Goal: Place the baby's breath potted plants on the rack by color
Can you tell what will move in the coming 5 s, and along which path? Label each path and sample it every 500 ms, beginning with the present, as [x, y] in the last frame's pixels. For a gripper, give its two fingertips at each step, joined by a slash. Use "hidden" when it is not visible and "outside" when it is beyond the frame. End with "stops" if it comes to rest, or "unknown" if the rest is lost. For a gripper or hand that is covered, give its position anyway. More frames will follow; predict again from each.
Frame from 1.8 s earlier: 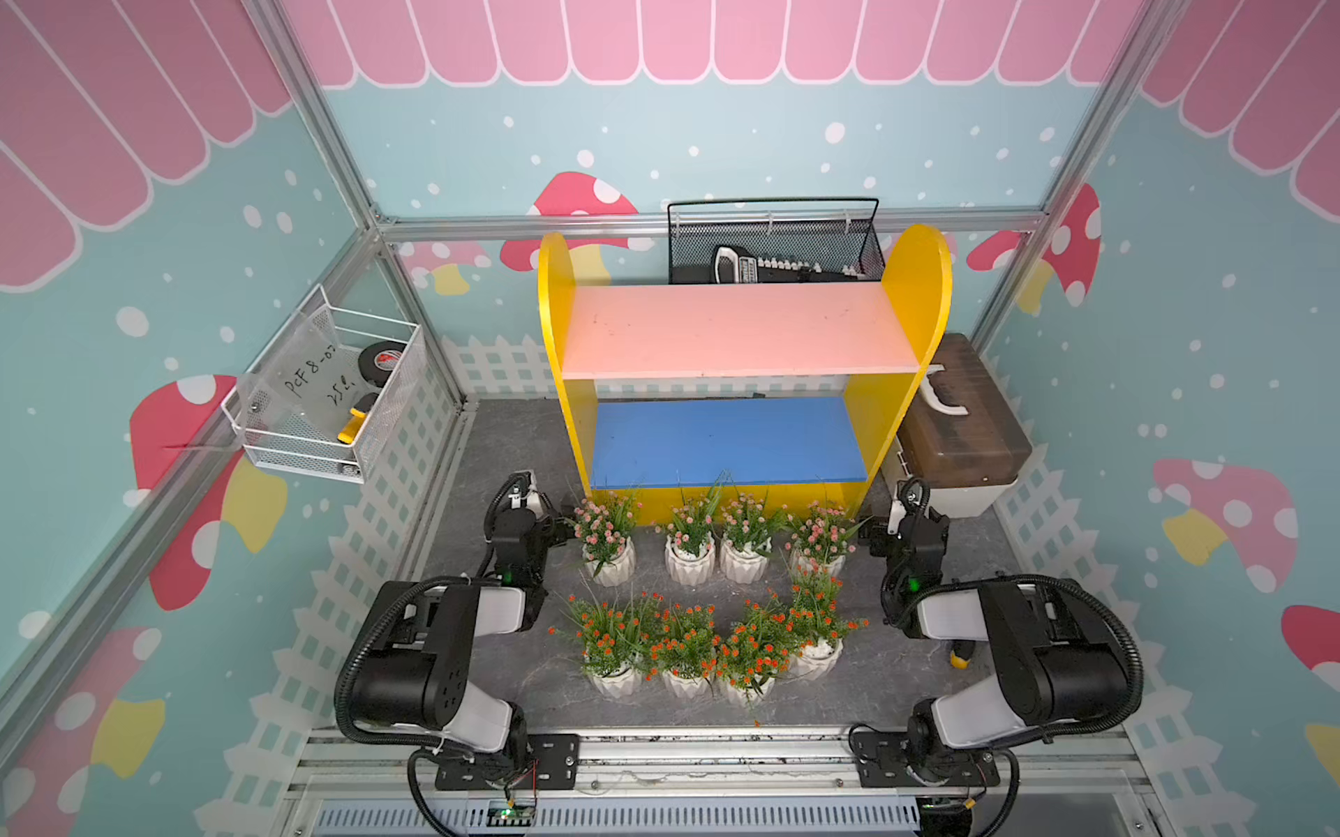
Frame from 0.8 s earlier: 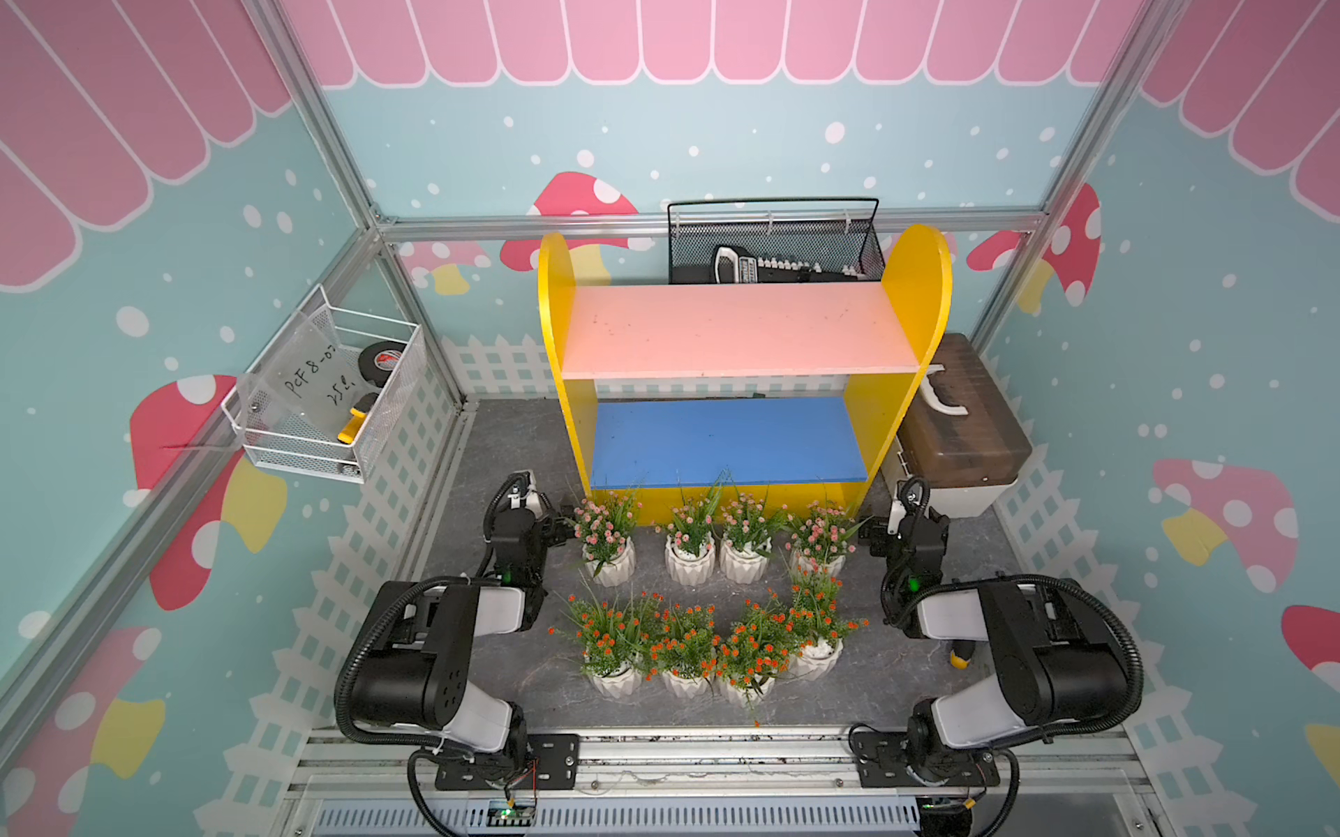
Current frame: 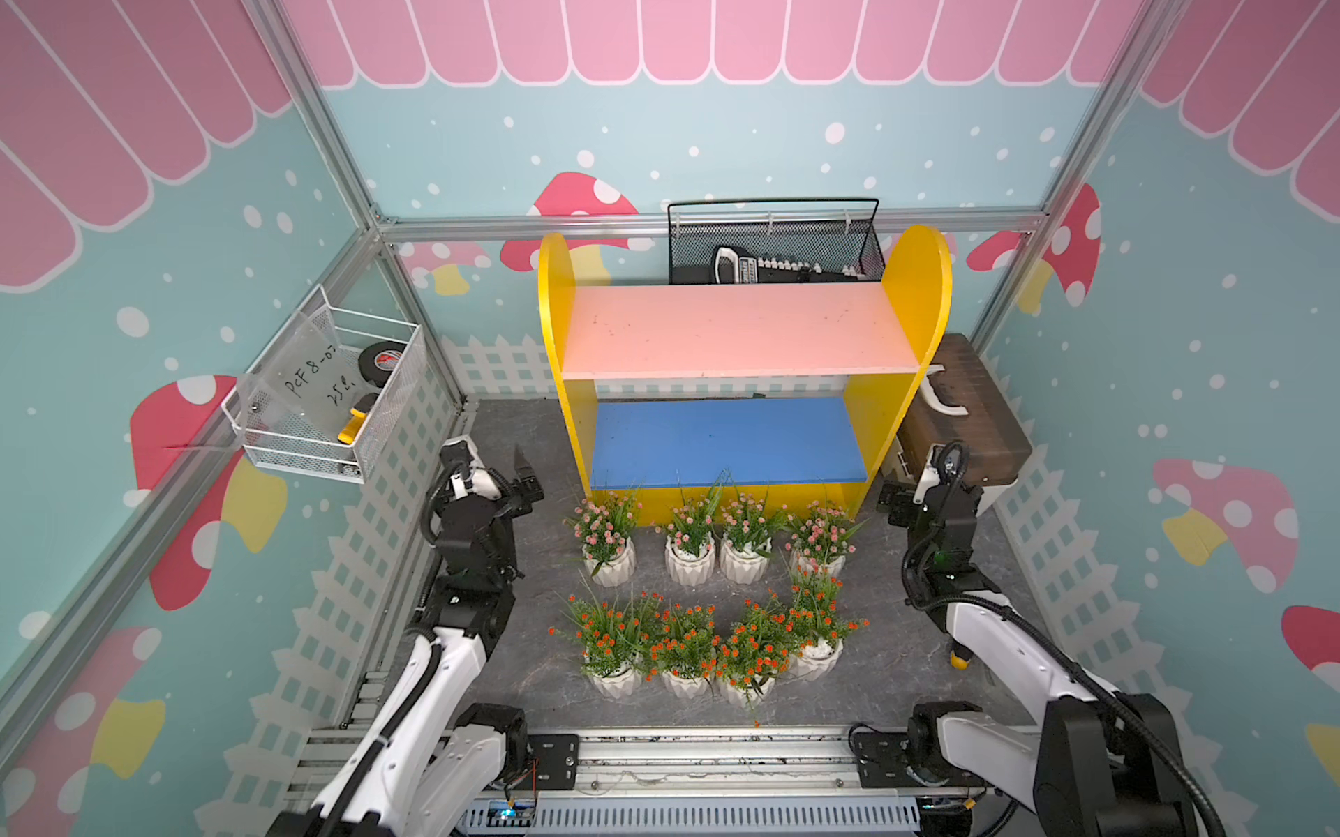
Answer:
robot's left gripper: [453, 467]/[516, 448] [493, 453]/[555, 439] [559, 462]/[621, 465] [561, 463]/[623, 467] [568, 465]/[630, 470] [576, 467]/[637, 473] [581, 468]/[642, 475] [583, 468]/[644, 475] stops
robot's right gripper: [895, 470]/[954, 481] [900, 499]/[961, 514] [879, 566]/[925, 585] [876, 617]/[907, 632] [866, 634]/[889, 642] [859, 635]/[880, 642] [851, 636]/[873, 641] [845, 634]/[867, 638] [838, 632]/[857, 635] [833, 633]/[851, 634] [832, 634]/[845, 634]

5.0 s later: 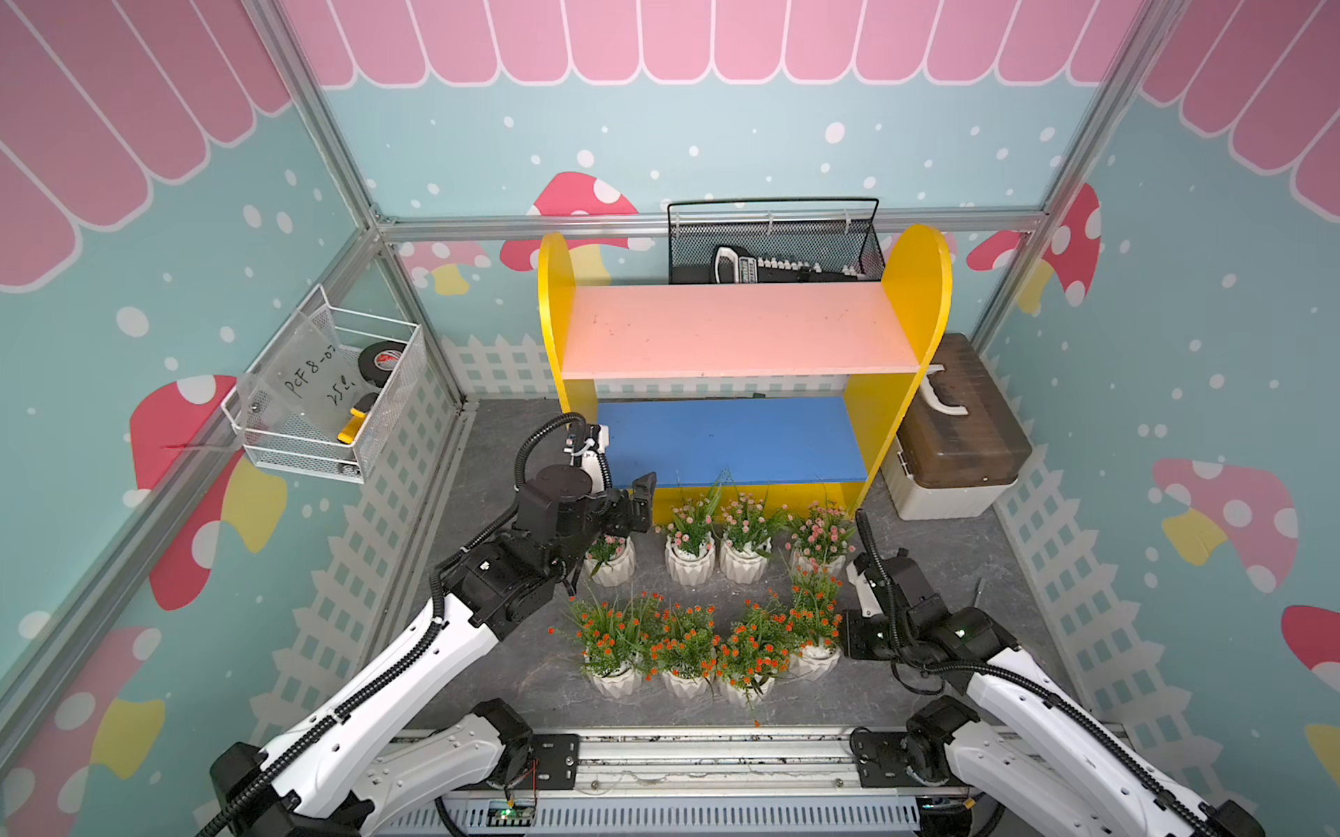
orange flowers in white pot: [817, 626] [817, 626] [817, 624] [822, 615] [827, 580] [820, 536] [806, 513] [796, 506] stops
robot's left gripper: [593, 469]/[653, 478] [594, 469]/[654, 478] [591, 469]/[652, 478] [591, 467]/[651, 476] [594, 461]/[655, 473] [628, 474]/[683, 500] [705, 510]/[749, 557] [753, 524]/[795, 578] [768, 504]/[816, 553] stops
robot's right gripper: [832, 634]/[845, 634] [830, 634]/[840, 634] [834, 629]/[838, 629] [846, 626]/[851, 626] [855, 584]/[860, 584] [847, 532]/[852, 531] [825, 511]/[829, 510] [815, 514]/[819, 513] stops

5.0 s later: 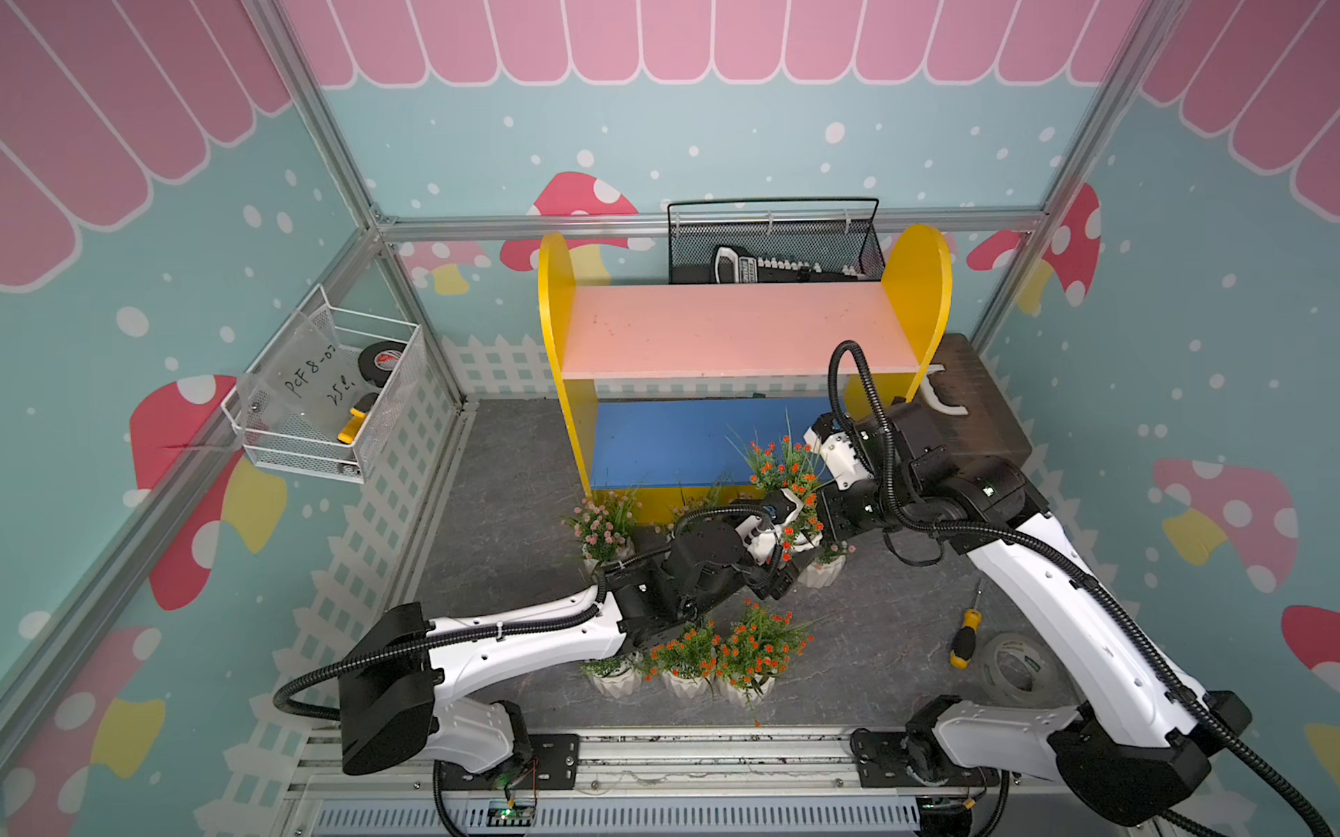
orange flowers in white pot: [789, 498] [793, 484] [798, 455] [807, 363] [816, 297] [814, 272] [807, 273] stops
robot's left gripper: [774, 506]/[813, 546] [769, 512]/[808, 553] [766, 472]/[811, 512] [766, 374]/[822, 407] [793, 317]/[850, 345] [780, 305]/[833, 327] [779, 301]/[831, 321] [775, 289]/[836, 312] [770, 295]/[829, 321] [762, 307]/[816, 334] [771, 313]/[816, 335]
robot's right gripper: [806, 510]/[810, 508] [814, 501]/[838, 494] [861, 534]/[891, 530] [863, 572]/[893, 571] stops

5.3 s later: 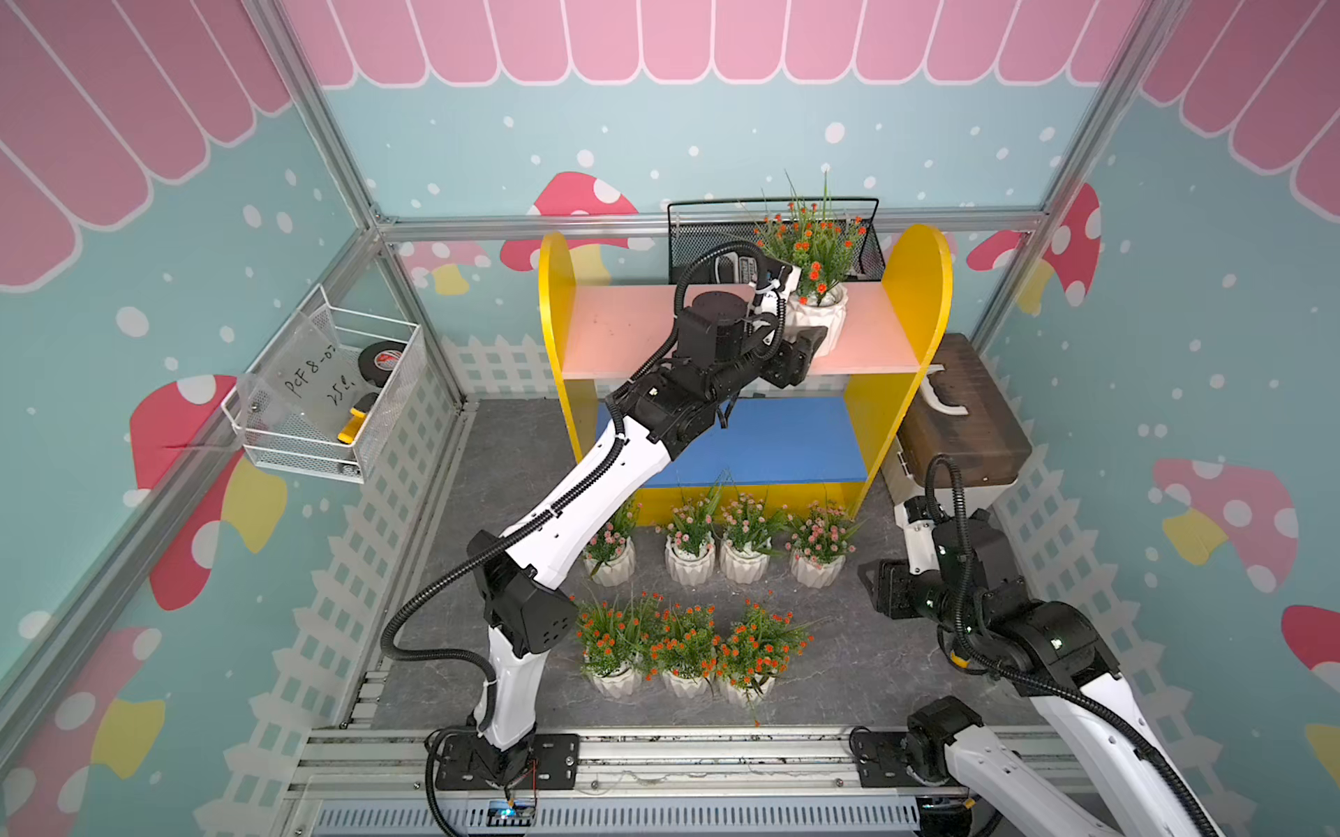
orange flowers in white pot: [812, 280] [840, 278] [857, 279] [871, 280] stops
robot's left gripper: [780, 311]/[823, 332] [805, 315]/[846, 335] [828, 317]/[869, 338] [836, 315]/[877, 336] [805, 318]/[856, 344] [739, 358]/[796, 389] [670, 444]/[726, 475] [627, 478]/[685, 501] [617, 479]/[676, 501] stops
robot's right gripper: [860, 569]/[894, 568] [862, 569]/[896, 567] [863, 568]/[897, 567] [863, 568]/[897, 567] [864, 567]/[901, 566] [850, 575]/[882, 574] [821, 619]/[845, 619] [795, 658]/[813, 655] [776, 659]/[794, 653] [771, 651]/[787, 646] [764, 655]/[777, 651]

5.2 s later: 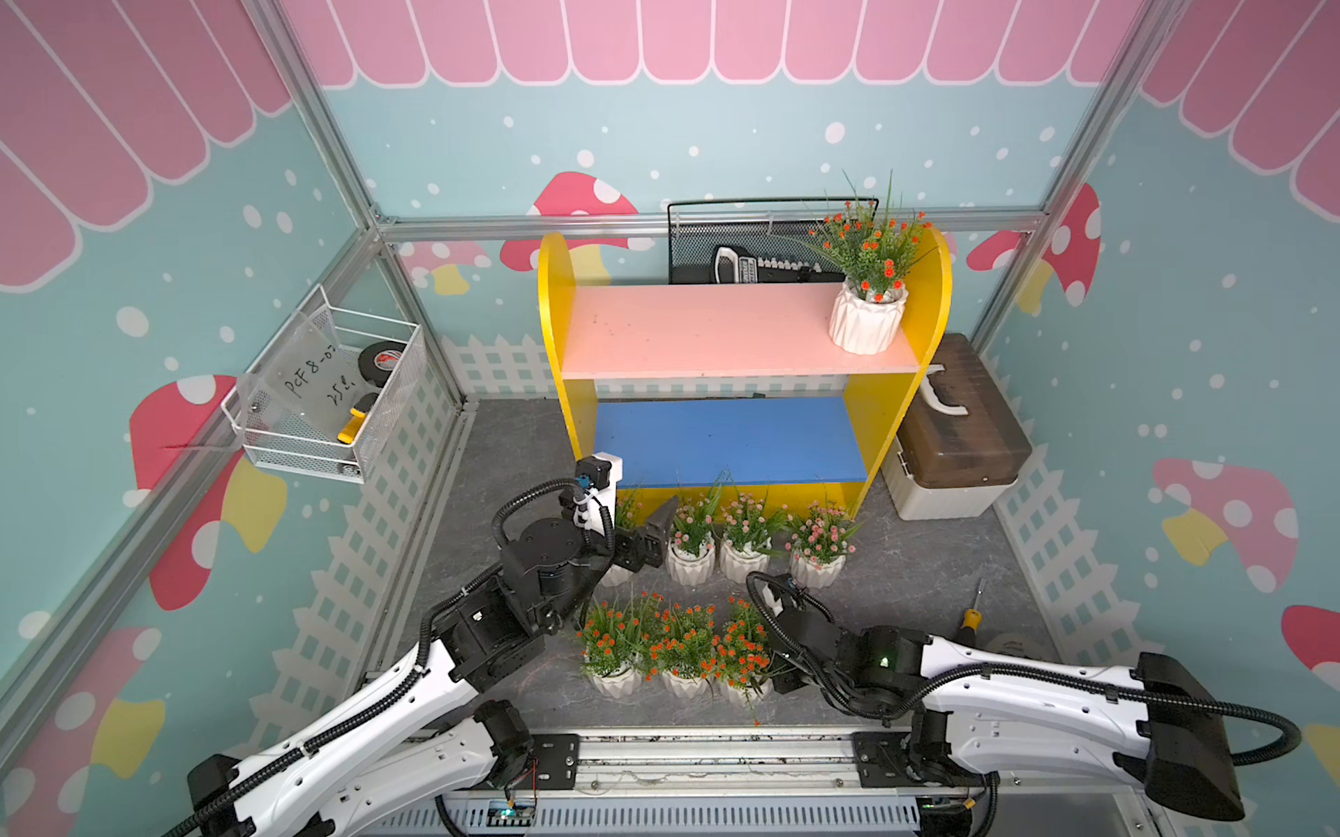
orange flowers in white pot: [745, 653] [762, 649] [781, 636] [780, 634] [780, 621] [784, 595] [788, 566] [791, 539] [787, 529] stops
robot's left gripper: [616, 479]/[675, 500] [619, 481]/[678, 502] [624, 483]/[682, 504] [631, 485]/[688, 507] [639, 483]/[696, 510] [646, 488]/[700, 524] [670, 509]/[715, 554] [712, 526]/[751, 580] [753, 537]/[790, 596] [772, 524]/[813, 579] [771, 524]/[811, 573]
robot's right gripper: [761, 653]/[774, 649] [782, 643]/[788, 641] [802, 631]/[812, 630] [798, 634]/[808, 632] [799, 628]/[804, 627] [800, 606]/[804, 605] [807, 560]/[811, 558] [810, 536]/[814, 533] [801, 529]/[806, 527] stops

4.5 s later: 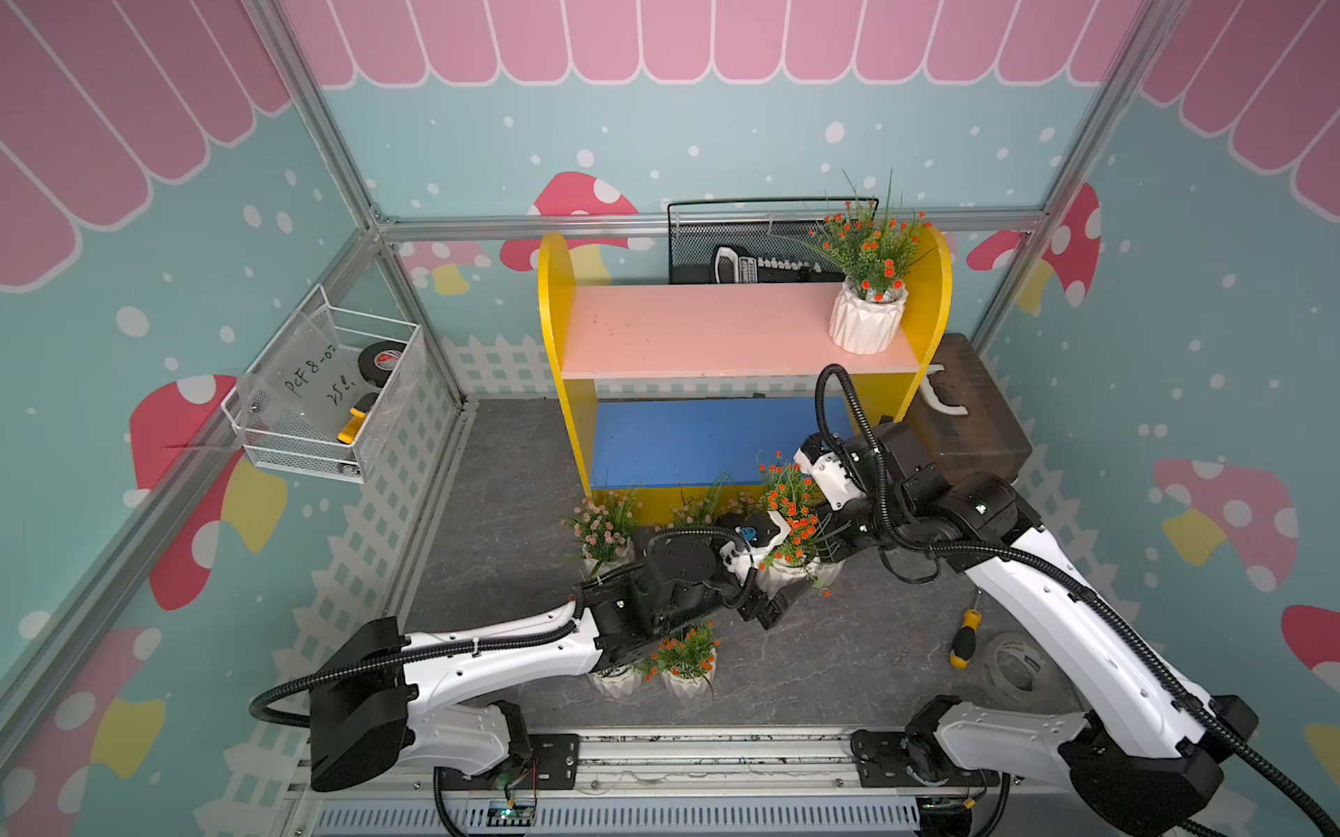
orange flowers in white pot: [789, 527] [788, 526] [785, 526] [786, 522] [779, 480] [783, 411] [800, 349] [817, 305] [810, 283] [805, 267] [808, 270]
robot's left gripper: [772, 524]/[813, 579] [771, 524]/[811, 573] [769, 526]/[807, 572] [760, 530]/[797, 574] [743, 489]/[787, 530] [743, 414]/[794, 451] [766, 361]/[821, 396] [784, 328]/[839, 360] [772, 296]/[827, 323] [771, 285]/[823, 309] [773, 287]/[824, 311]
robot's right gripper: [800, 529]/[804, 527] [796, 528]/[801, 526] [793, 528]/[802, 525] [820, 517]/[839, 510] [850, 552]/[873, 548] [850, 572]/[873, 568] stops

